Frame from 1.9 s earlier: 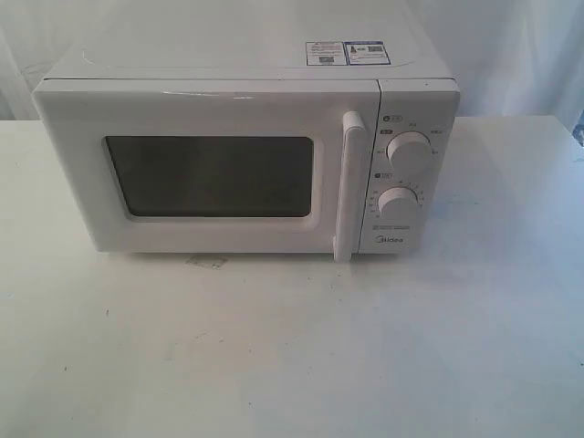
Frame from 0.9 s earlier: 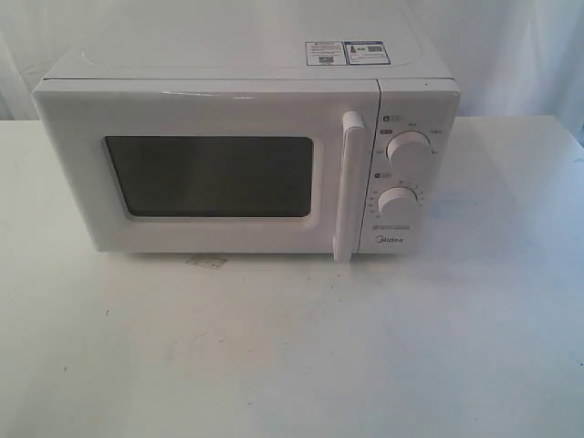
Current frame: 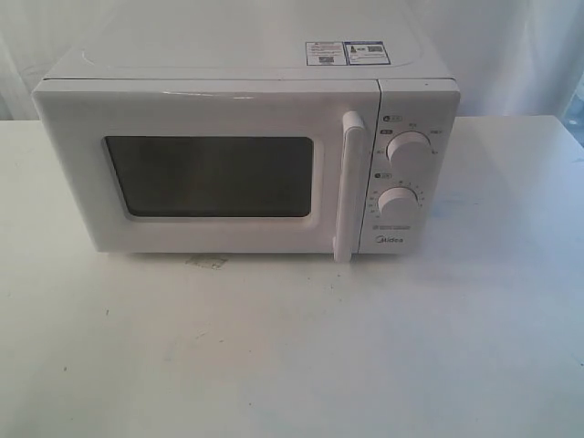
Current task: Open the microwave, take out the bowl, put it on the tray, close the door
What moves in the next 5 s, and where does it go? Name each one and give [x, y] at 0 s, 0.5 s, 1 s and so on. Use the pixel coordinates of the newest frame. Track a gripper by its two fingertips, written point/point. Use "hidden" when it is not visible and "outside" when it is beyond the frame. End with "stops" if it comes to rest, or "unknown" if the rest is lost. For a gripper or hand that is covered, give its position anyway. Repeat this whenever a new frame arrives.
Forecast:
black robot gripper: outside [504, 235]/[509, 218] [424, 233]/[435, 211] [344, 231]/[361, 205] [342, 210]/[364, 179] [346, 194]/[370, 165] [339, 185]/[366, 161] [333, 180]/[364, 156] [322, 181]/[360, 155] [319, 180]/[358, 154] [323, 178]/[355, 161]

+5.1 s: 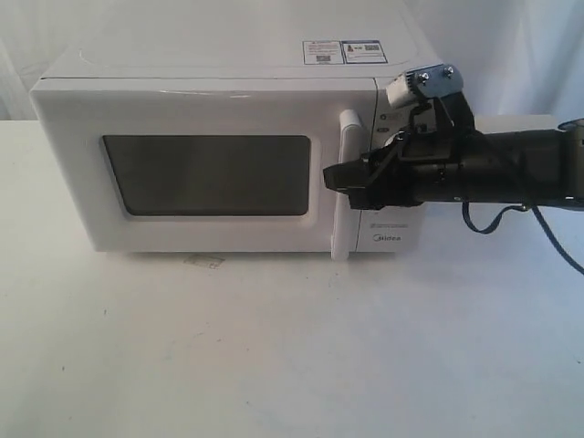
black robot gripper: [324, 177]/[354, 162] [328, 174]/[354, 162] [327, 174]/[354, 162] [328, 175]/[355, 163] [329, 177]/[356, 164] [329, 178]/[357, 163] [316, 172]/[356, 156] [312, 170]/[353, 152] [325, 162]/[356, 151] stops

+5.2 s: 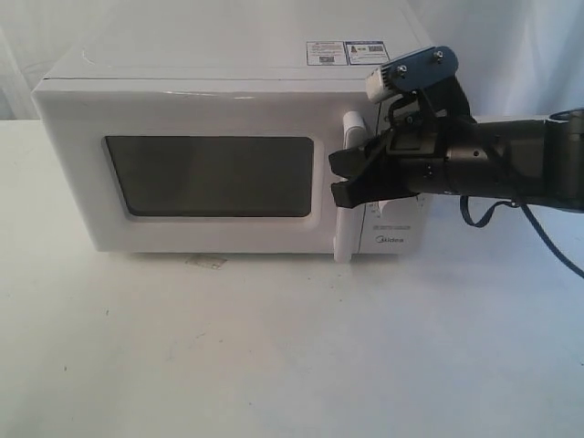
black robot gripper: [329, 162]/[357, 152] [279, 181]/[295, 169] [214, 204]/[217, 190] [262, 219]/[270, 196] [316, 205]/[333, 167] [344, 178]/[364, 151] [346, 167]/[368, 145] [345, 165]/[366, 146] [344, 168]/[365, 148] [336, 177]/[364, 151] [327, 174]/[360, 146]

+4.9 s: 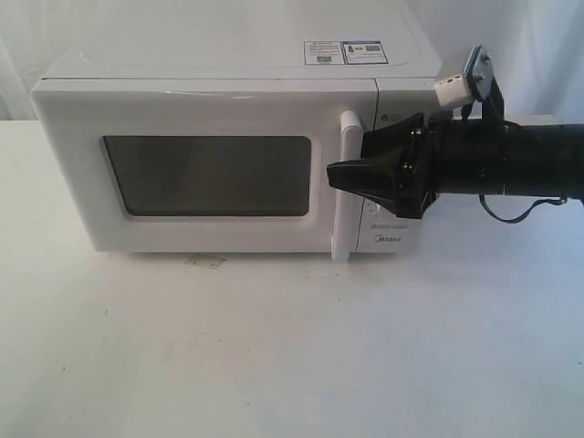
black robot gripper: [328, 174]/[360, 146] [326, 172]/[360, 145] [324, 172]/[359, 145] [319, 173]/[359, 146] [316, 174]/[359, 147] [314, 172]/[358, 147] [315, 168]/[356, 147] [317, 165]/[356, 147] [320, 167]/[355, 151] [325, 164]/[354, 153] [325, 163]/[351, 154]

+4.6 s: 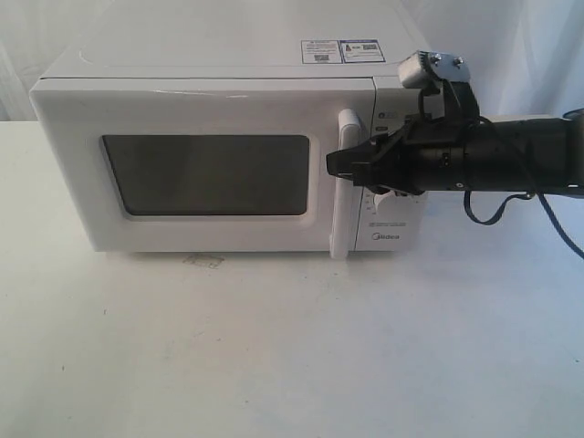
white microwave door: [210, 171] [207, 170] [206, 170] [207, 170] [202, 194] [196, 210] [187, 222] [184, 227] [158, 237] [113, 254] [69, 271]
black robot gripper: [327, 163]/[353, 153] [324, 163]/[350, 154] [324, 163]/[349, 155] [326, 167]/[352, 156] [304, 216]/[336, 196] [292, 263]/[317, 235] [302, 286]/[321, 245] [359, 222]/[366, 197] [358, 177]/[360, 163] [304, 175]/[310, 155] [250, 174]/[260, 147]

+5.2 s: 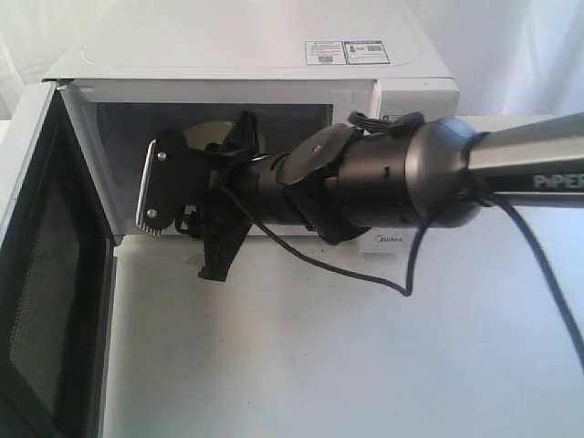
pale yellowish bowl: [224, 148] [224, 148] [224, 148] [221, 149] [210, 157] hidden [349, 292] [388, 335] hidden [412, 354] [412, 357]
black robot gripper: [228, 173]/[240, 144] [224, 168]/[234, 142] [220, 162]/[227, 141] [217, 158]/[220, 148] [206, 165]/[210, 155] [214, 202]/[218, 191] [307, 270]/[312, 260] [387, 333]/[393, 324] [410, 348]/[415, 339] [411, 357]/[418, 346] [403, 371]/[426, 339]

